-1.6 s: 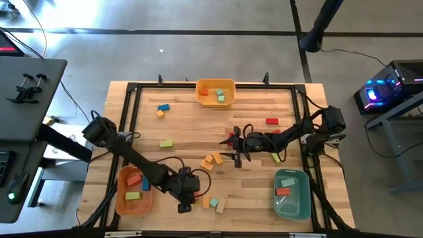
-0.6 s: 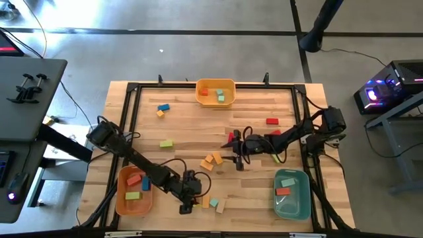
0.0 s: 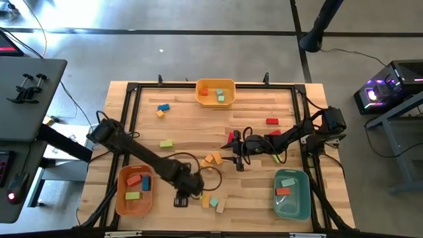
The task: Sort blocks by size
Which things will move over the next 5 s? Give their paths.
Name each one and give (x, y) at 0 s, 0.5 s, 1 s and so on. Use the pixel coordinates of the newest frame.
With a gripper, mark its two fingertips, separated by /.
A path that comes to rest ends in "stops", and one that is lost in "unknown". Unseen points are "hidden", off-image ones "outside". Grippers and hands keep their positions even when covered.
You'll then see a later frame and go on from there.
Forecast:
orange plastic bin: (135, 190) (136, 189) (136, 189) (141, 184) (158, 168) (148, 163) (147, 161) (144, 164) (140, 170) (139, 172) (139, 175)
red-orange rectangular block: hidden hidden hidden (140, 183) (159, 166) (145, 162) (144, 162) (143, 163) (141, 167) (140, 170) (140, 172)
red-orange rectangular block: (134, 180) (135, 179) (135, 178) (135, 178) hidden hidden hidden (148, 153) (145, 157) (144, 159) (143, 161)
blue rectangular block: (145, 183) (146, 183) (147, 183) (152, 180) (171, 169) hidden hidden (157, 160) (153, 165) stops
lime green rectangular block: (133, 196) (133, 195) (133, 195) (138, 191) (153, 174) (142, 171) (142, 171) (140, 172) (137, 175) (137, 177) (137, 179)
robot's left gripper: (187, 187)/(186, 192) (146, 183)/(147, 189) (132, 181)/(137, 191) (170, 170)/(173, 180) (179, 157)/(180, 167) (161, 142)/(168, 150) (161, 132)/(168, 139) (154, 134)/(158, 138) (149, 139)/(153, 143) (143, 137)/(148, 140) (141, 147)/(142, 148)
robot's right gripper: (221, 158)/(221, 149) (220, 157)/(220, 148) (220, 157)/(220, 148) (219, 153)/(219, 144) (222, 149)/(222, 139) stops

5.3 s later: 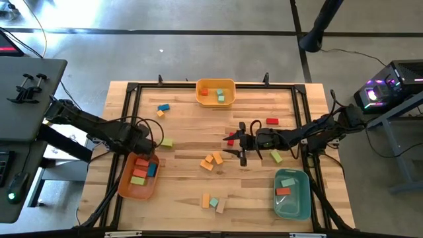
small red-orange cube: hidden hidden (247, 147) (247, 147) hidden hidden (243, 152) (242, 152) (237, 152) stops
robot's left gripper: (138, 146)/(139, 146) (178, 139)/(178, 139) (203, 125)/(203, 125) (207, 123)/(207, 123) (208, 125)/(208, 125) (207, 128)/(209, 135) (208, 133)/(209, 142) stops
robot's right gripper: (223, 150)/(223, 141) (222, 149)/(222, 139) (222, 138)/(225, 130) (223, 136)/(227, 129) (241, 154)/(244, 146) (245, 150)/(249, 142) (243, 156)/(245, 147) (241, 153)/(243, 144) (238, 154)/(239, 148) (237, 155)/(239, 149) (231, 158)/(232, 149)

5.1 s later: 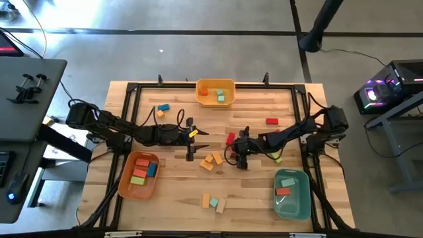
small red-orange cube: (234, 153) (229, 151) (219, 143) (220, 141) (219, 142) (218, 136) (213, 116) hidden hidden (212, 100) (212, 100)
robot's left gripper: (209, 135)/(209, 144) (211, 142)/(209, 152) (213, 142)/(210, 153) (223, 139)/(220, 148) (227, 140)/(223, 147) (225, 144)/(224, 147) (213, 111)/(214, 114) (209, 93)/(210, 96) (211, 90)/(213, 96) (214, 102)/(215, 108) (215, 120)/(215, 127)
robot's right gripper: (230, 157)/(231, 149) (226, 154)/(227, 149) (217, 148)/(216, 142) (217, 144)/(217, 139) (218, 146)/(218, 141) (218, 148)/(218, 141) (237, 134)/(242, 126) (237, 138)/(241, 130) (233, 142)/(238, 134) (227, 144)/(230, 136) (231, 140)/(234, 132)

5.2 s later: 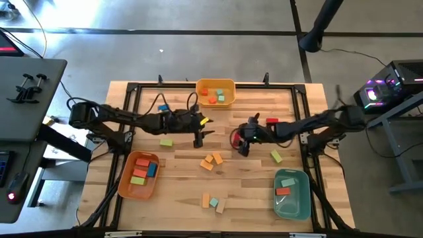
red rectangular block: (237, 139) (234, 140) (223, 142) (222, 142) (222, 142) (211, 143) (186, 148) (165, 155) (157, 169) (151, 180) hidden
robot's left gripper: (213, 122)/(214, 130) (215, 128)/(216, 136) (215, 129)/(216, 137) (221, 134)/(221, 143) (224, 135)/(225, 145) (221, 137)/(222, 141) (204, 138)/(203, 141) (155, 162)/(156, 165) (142, 183)/(144, 187) (139, 180)/(144, 184) (162, 159)/(167, 165)
robot's right gripper: (234, 141)/(237, 132) (242, 143)/(247, 136) (230, 134)/(235, 127) (231, 140)/(236, 132) (232, 142)/(237, 134) (233, 143)/(238, 134) (229, 140)/(234, 131) (219, 136)/(222, 126) (218, 130)/(220, 120) (218, 133)/(220, 123) (220, 133)/(222, 123)

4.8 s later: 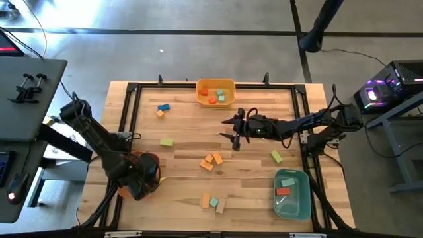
robot's left gripper: (151, 169)/(155, 174) (180, 149)/(184, 156) (208, 123)/(211, 129) (210, 125)/(212, 131) (212, 129)/(213, 136) stops
robot's right gripper: (219, 133)/(221, 123) (223, 141)/(224, 130) (237, 148)/(240, 139) (266, 159)/(273, 153) (270, 158)/(278, 153) (266, 158)/(274, 154) (265, 156)/(270, 151) (269, 156)/(270, 154) (262, 155)/(263, 152) (255, 152)/(256, 147) (260, 154)/(261, 145)

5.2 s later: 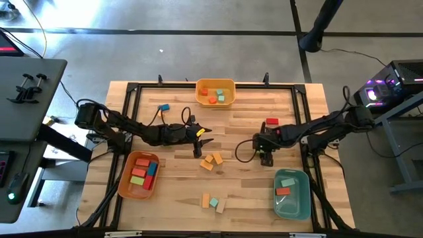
robot's left gripper: (212, 132)/(214, 138) (212, 132)/(214, 138) (212, 132)/(214, 139) (212, 132)/(214, 139) (212, 132)/(214, 139) (212, 132)/(214, 139) (212, 132)/(214, 139) (213, 132)/(214, 139) (215, 142)/(214, 149) (210, 161)/(209, 168) (207, 176)/(208, 184)
robot's right gripper: (260, 155)/(261, 146) (255, 154)/(256, 150) (265, 182)/(267, 177) (289, 198)/(294, 195) (293, 198)/(298, 195) (294, 197)/(299, 194) (295, 194)/(304, 189) (263, 172)/(271, 165) (237, 169)/(239, 159) (235, 157)/(237, 148) (237, 165)/(238, 156)

